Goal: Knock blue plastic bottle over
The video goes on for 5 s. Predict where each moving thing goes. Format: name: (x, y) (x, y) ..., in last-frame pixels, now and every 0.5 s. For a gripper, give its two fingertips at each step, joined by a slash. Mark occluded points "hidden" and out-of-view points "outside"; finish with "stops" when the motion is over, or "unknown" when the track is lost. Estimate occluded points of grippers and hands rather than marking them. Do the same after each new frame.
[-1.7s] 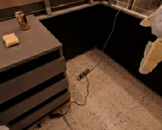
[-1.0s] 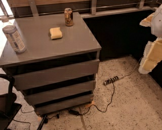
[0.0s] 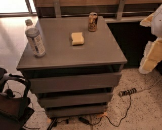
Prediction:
clear plastic bottle with blue label: (35, 40) (33, 46) (30, 54) (28, 59) stops
robot gripper: (142, 71)/(141, 24) (142, 71)/(141, 24) (142, 71)/(141, 23) (141, 70)/(139, 22) (131, 62)/(130, 18) (108, 59)/(110, 17) (84, 58)/(91, 18) (67, 58)/(78, 19) (63, 57)/(75, 18) (59, 54)/(70, 19) (55, 54)/(67, 24)

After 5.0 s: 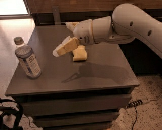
clear plastic bottle with blue label: (28, 59) (28, 59) (28, 59) (28, 59) (28, 59) (28, 59) (28, 59) (27, 59) (27, 60) (27, 59) (30, 52)
robot gripper: (55, 54)/(67, 24) (52, 59)/(65, 29) (47, 62)/(60, 32) (41, 65)/(54, 34) (35, 69)/(48, 37) (28, 72)/(42, 39) (22, 76)/(36, 42) (21, 70)/(32, 45) (21, 64)/(27, 49) (21, 64)/(27, 48) (24, 57)/(31, 42)

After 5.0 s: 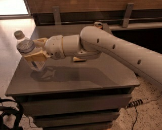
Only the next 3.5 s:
clear plastic bottle with blue label: (30, 52) (35, 43) (37, 43) (39, 47) (41, 52) (39, 61) (36, 64) (34, 66)
robot gripper: (24, 57)/(31, 42) (29, 49)/(34, 34) (32, 49)/(36, 34) (34, 53)/(38, 40) (36, 57)/(39, 45) (34, 65)/(37, 53) (30, 69)/(33, 58) (28, 72)/(30, 61)

